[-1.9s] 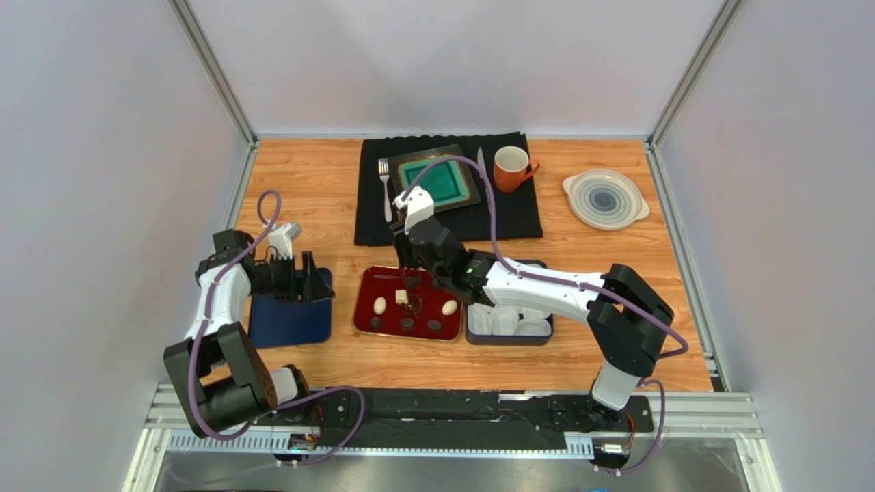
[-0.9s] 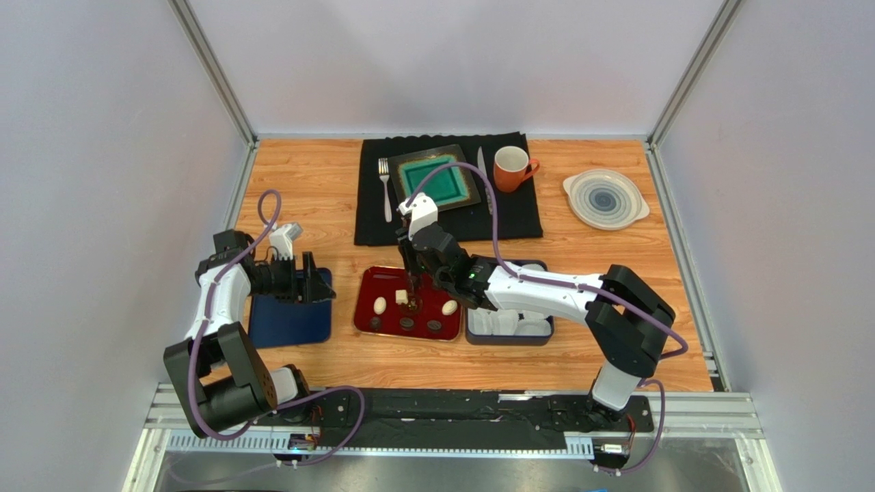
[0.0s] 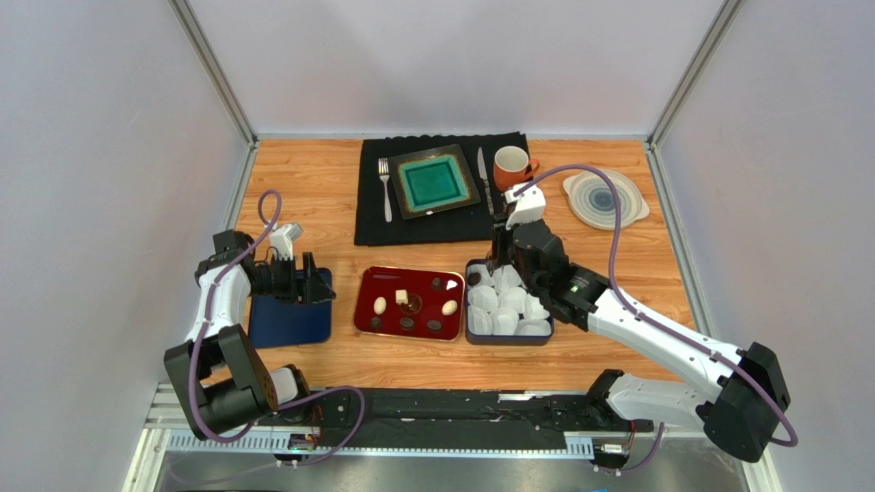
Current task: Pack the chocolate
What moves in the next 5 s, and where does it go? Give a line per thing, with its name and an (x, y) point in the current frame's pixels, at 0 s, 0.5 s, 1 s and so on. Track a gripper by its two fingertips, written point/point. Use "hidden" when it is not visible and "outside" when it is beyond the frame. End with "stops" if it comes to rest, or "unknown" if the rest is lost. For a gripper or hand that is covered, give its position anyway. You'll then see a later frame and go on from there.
dark chocolate: (491, 268) (512, 276) (505, 279) (505, 280) (505, 280) hidden hidden hidden hidden hidden (505, 280)
dark chocolate: (436, 284) (436, 284) (436, 284) (436, 284) (436, 284) (436, 284) (436, 284) (436, 284) (436, 284) (440, 282) (492, 268)
robot's right gripper: (491, 230)/(502, 228) (509, 235)/(520, 233) (503, 238)/(518, 235) (501, 236)/(514, 233) (464, 228)/(477, 224) (427, 244)/(439, 238) (423, 247)/(437, 241) (423, 247)/(437, 241) (423, 251)/(436, 246) (427, 248)/(436, 245) (497, 221)/(507, 220)

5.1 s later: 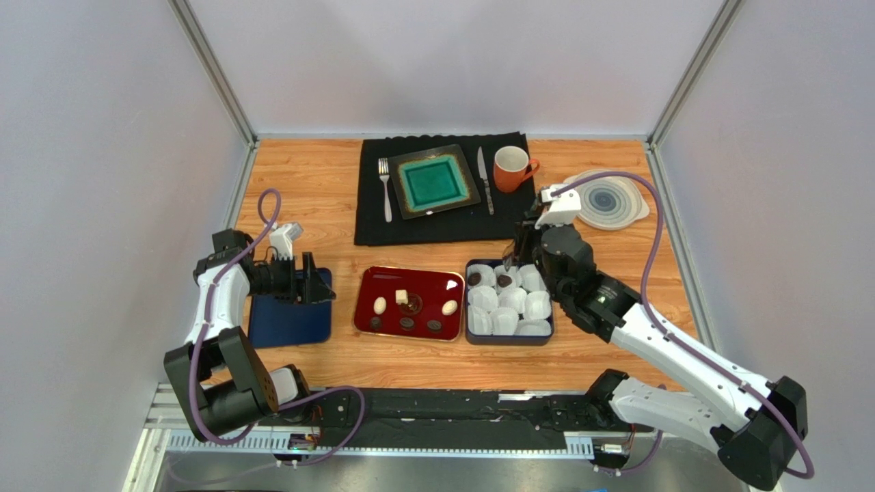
dark chocolate: (507, 264) (535, 277) (536, 280) (530, 277) (530, 277) hidden hidden (530, 277) (530, 277) (530, 277) hidden
square white chocolate: (401, 297) (401, 297) (401, 297) (401, 297) (401, 297) (401, 297) (401, 297) (401, 297) (401, 297) (406, 293) (427, 282)
robot's right gripper: (516, 226)/(526, 225) (541, 241)/(551, 241) (539, 243)/(550, 243) (534, 241)/(548, 240) (473, 230)/(486, 225) (406, 244)/(418, 237) (383, 255)/(396, 247) (381, 258)/(395, 249) (382, 261)/(396, 252) (385, 262)/(396, 256) (417, 237)/(426, 233)

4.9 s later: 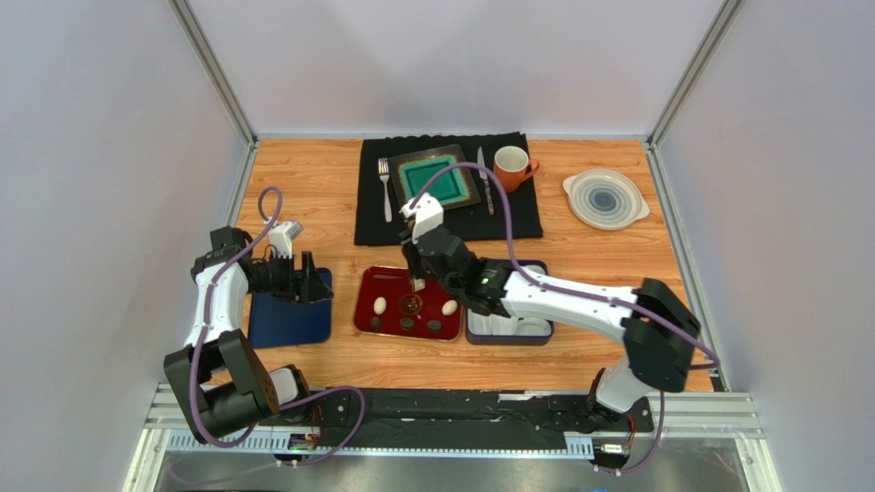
square white chocolate: (418, 284) (464, 272) (484, 285) (487, 292) (487, 301) (487, 301) hidden hidden hidden hidden hidden
robot's right gripper: (405, 248)/(414, 244) (465, 231)/(475, 227) (478, 249)/(488, 246) (477, 255)/(489, 251) (475, 256)/(489, 251) (449, 244)/(463, 238) (391, 261)/(403, 254) (363, 268)/(377, 258) stops

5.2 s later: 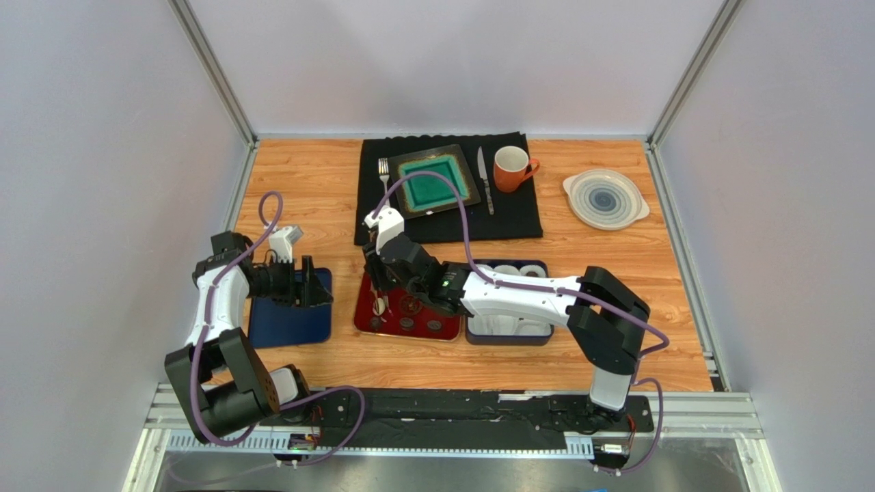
oval white chocolate: (380, 305) (406, 283) (406, 283) (406, 283) (406, 283) (406, 283) (406, 283) (406, 283) (410, 282) (434, 275) (486, 270)
red tray: (409, 303) (420, 289) stops
robot's right gripper: (368, 266)/(377, 261) (401, 245)/(408, 242) (408, 244)/(420, 238) (397, 249)/(412, 241) (392, 243)/(406, 236) (391, 242)/(404, 236) (391, 243)/(405, 236) (392, 246)/(406, 239) (393, 247)/(403, 242) (418, 229)/(427, 225) (493, 235)/(503, 232)

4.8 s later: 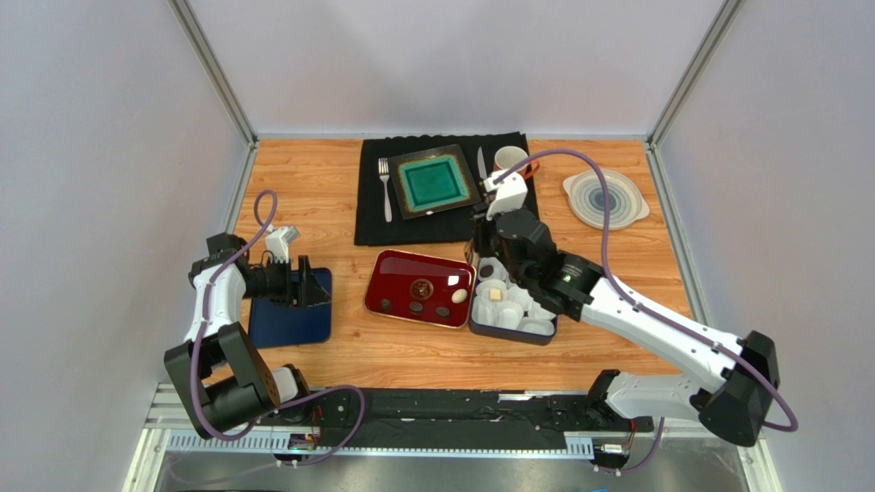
oval white chocolate: (472, 260) (518, 291) (523, 293) (522, 298) (520, 298) hidden hidden hidden hidden hidden hidden
robot's left gripper: (311, 297)/(331, 298) (312, 298)/(331, 298) (312, 298)/(331, 299) (311, 297)/(331, 298) (311, 297)/(331, 298) (311, 297)/(330, 298) (317, 290)/(336, 291) (334, 277)/(357, 284) (346, 276)/(370, 287) (349, 281)/(373, 295) (338, 285)/(363, 301)
robot's right gripper: (472, 221)/(481, 219) (515, 253)/(525, 251) (520, 254)/(531, 252) (517, 256)/(532, 253) (498, 238)/(512, 235) (452, 247)/(464, 242) (444, 254)/(457, 249) stops

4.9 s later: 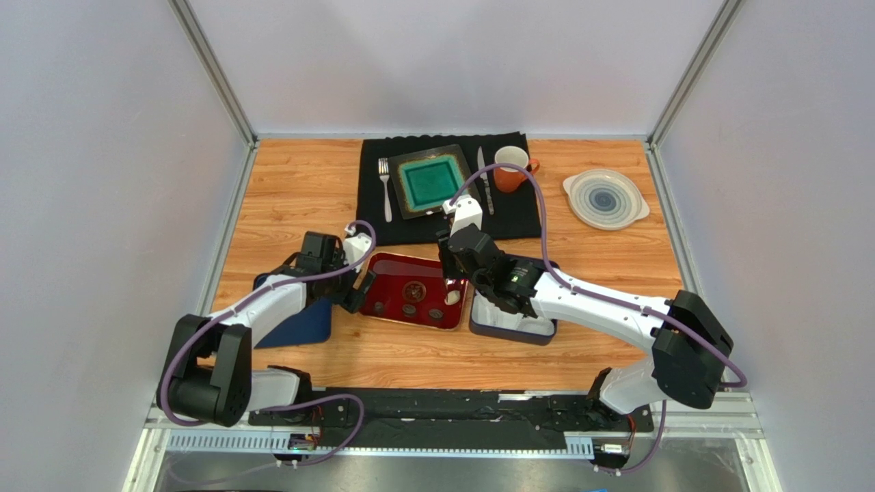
oval white chocolate: (453, 297) (450, 298) (448, 299) (448, 299) (448, 299) (448, 299) (448, 299) (450, 294) (478, 273) (540, 298) (548, 306)
robot's left gripper: (338, 284)/(363, 301) (336, 290)/(361, 307) (334, 294)/(360, 311) (334, 295)/(359, 312) (337, 282)/(365, 299) (340, 270)/(368, 286) (338, 269)/(366, 283) stops
robot's right gripper: (440, 255)/(454, 251) (439, 256)/(454, 251) (439, 256)/(454, 251) (436, 255)/(452, 249) (437, 256)/(453, 250) (437, 258)/(453, 252) (434, 260)/(450, 254) (438, 256)/(449, 251) (490, 229)/(502, 226) (548, 261)/(561, 260) (553, 265)/(567, 264)

